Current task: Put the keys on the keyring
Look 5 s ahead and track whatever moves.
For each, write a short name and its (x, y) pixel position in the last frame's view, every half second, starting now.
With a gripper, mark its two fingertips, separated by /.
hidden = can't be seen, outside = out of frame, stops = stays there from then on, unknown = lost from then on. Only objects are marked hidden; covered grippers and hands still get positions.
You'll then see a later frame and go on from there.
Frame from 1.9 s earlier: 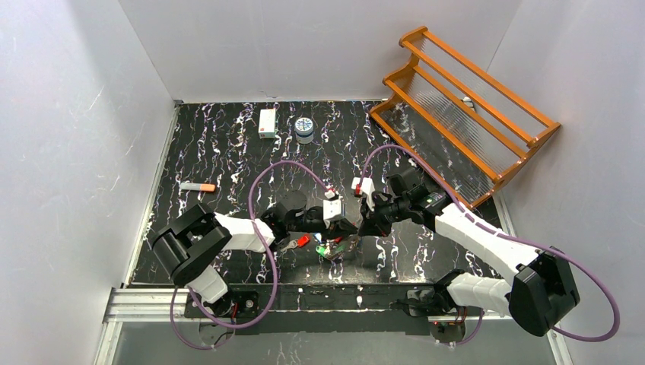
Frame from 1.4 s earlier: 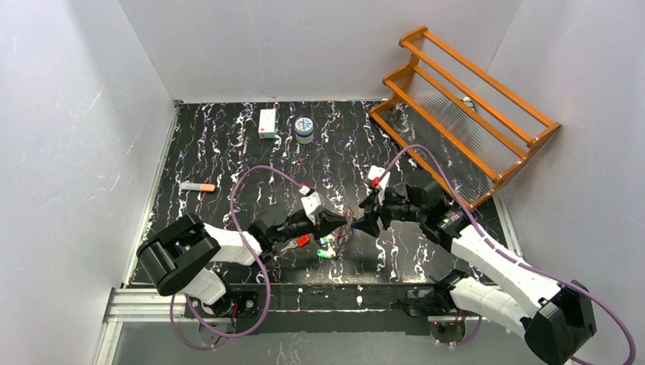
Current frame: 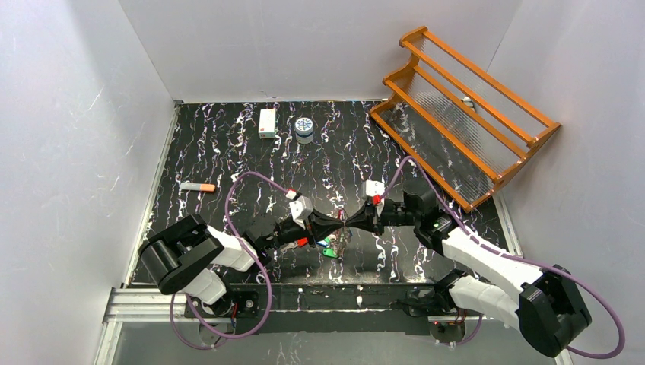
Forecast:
large metal keyring: (343, 233) (344, 234) (342, 240) (341, 246) (339, 248) (336, 246) (336, 242) (338, 238) stops
robot's left gripper: (344, 224)/(344, 224) (341, 214)/(344, 222) (335, 214)/(339, 222) (347, 227)/(348, 233) (352, 235)/(352, 235) (348, 230)/(348, 230) (345, 226)/(345, 226) (340, 229)/(340, 229) stops
robot's right gripper: (345, 223)/(345, 223) (348, 222)/(348, 222) (354, 227)/(354, 227) (353, 234)/(353, 234) (352, 235)/(352, 235) (349, 238)/(352, 220) (348, 232)/(352, 214) (346, 233)/(347, 219) (344, 235)/(345, 223) (343, 234)/(344, 225) (342, 228)/(342, 227)

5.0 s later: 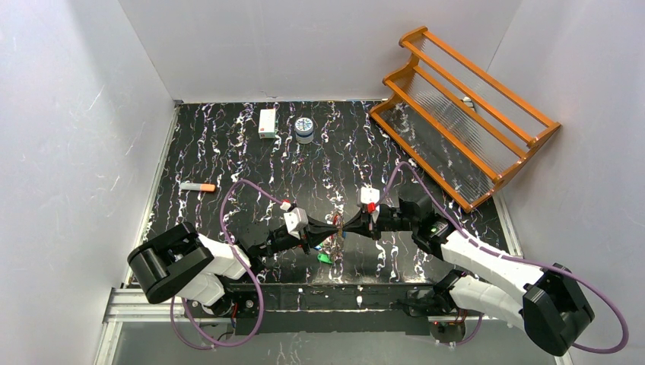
large metal keyring: (338, 236) (335, 238) (333, 239) (333, 238) (333, 238) (332, 238) (333, 240) (333, 244) (333, 249) stops
robot's left gripper: (339, 229)/(339, 229) (338, 230)/(338, 230) (337, 230)/(337, 230) (335, 228)/(335, 228) (335, 228)/(335, 228) (335, 228)/(335, 228) (330, 221)/(333, 228) (323, 214)/(329, 226) (338, 228)/(340, 237) (342, 236)/(343, 241) (344, 235)/(344, 235)

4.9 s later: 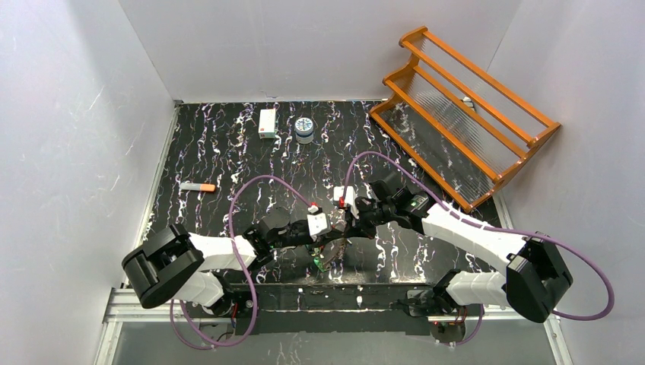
robot's left gripper: (344, 235)/(344, 235) (343, 232)/(343, 232) (333, 228)/(333, 228) (334, 230)/(334, 230) (335, 231)/(335, 231) (335, 232)/(335, 232) (334, 227)/(336, 233) (334, 221)/(338, 231) (344, 232)/(345, 239) (346, 240)/(346, 242) (346, 240)/(346, 240)
robot's right gripper: (343, 235)/(343, 235) (340, 238)/(341, 224) (342, 236)/(344, 215) (344, 233)/(344, 221) (340, 236)/(339, 227) (338, 234)/(337, 228) (337, 229)/(337, 229) (343, 229)/(343, 229) (346, 238)/(346, 238) stops

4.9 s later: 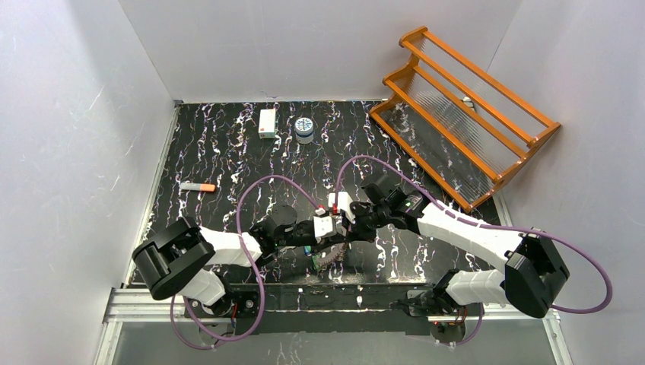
robot's left gripper: (346, 240)/(346, 240) (339, 237)/(339, 237) (334, 235)/(334, 235) stops
robot's right gripper: (346, 240)/(346, 240) (342, 233)/(344, 216) (344, 233)/(344, 218) (342, 232)/(342, 223) (341, 234)/(341, 229) (340, 235)/(339, 232) (338, 238)/(338, 232) (338, 238)/(337, 233) (339, 238)/(339, 238) (339, 240)/(339, 240) (339, 238)/(339, 226)

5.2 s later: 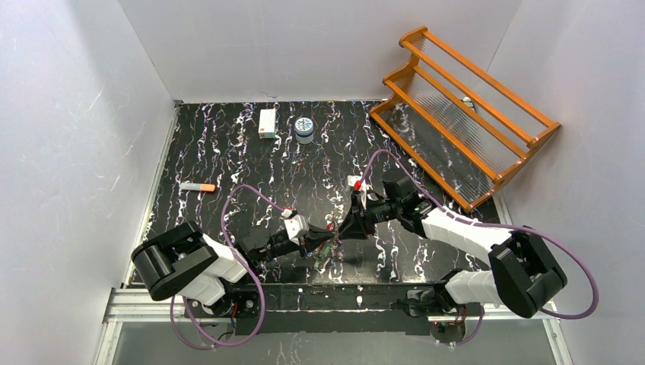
red-tagged key: (330, 228) (327, 234) (325, 240) (324, 244) (324, 245) (323, 242) (322, 238) hidden hidden hidden (323, 231)
robot's right gripper: (338, 237)/(338, 230) (337, 237)/(337, 237) (338, 240)/(338, 233) (338, 236)/(337, 229) (335, 235)/(335, 234) (338, 233)/(338, 233) (339, 235)/(339, 235) (338, 244)/(338, 244) (337, 245)/(337, 245) (335, 246)/(336, 232) (340, 232)/(342, 220)

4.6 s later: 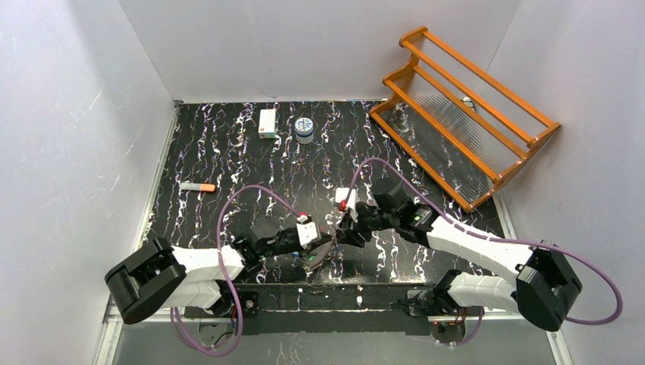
large metal keyring: (319, 254) (322, 249) (330, 241) stops
green-tagged key: (312, 259) (318, 261) (325, 262) stops

